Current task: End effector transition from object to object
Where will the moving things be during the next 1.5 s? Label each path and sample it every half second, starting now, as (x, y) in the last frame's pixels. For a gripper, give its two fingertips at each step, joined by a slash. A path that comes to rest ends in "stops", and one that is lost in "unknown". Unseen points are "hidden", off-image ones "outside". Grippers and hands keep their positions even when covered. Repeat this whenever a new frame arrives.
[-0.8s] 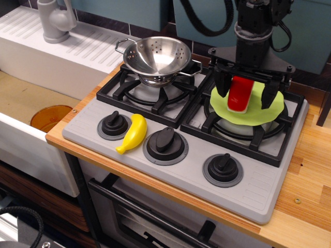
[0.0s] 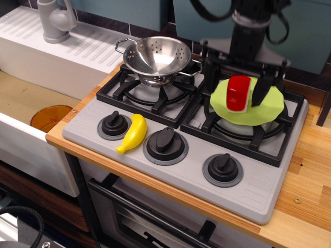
black robot gripper: (211, 93)/(254, 106) (205, 80)/(251, 96) (172, 79)/(212, 96) (147, 85)/(183, 101)

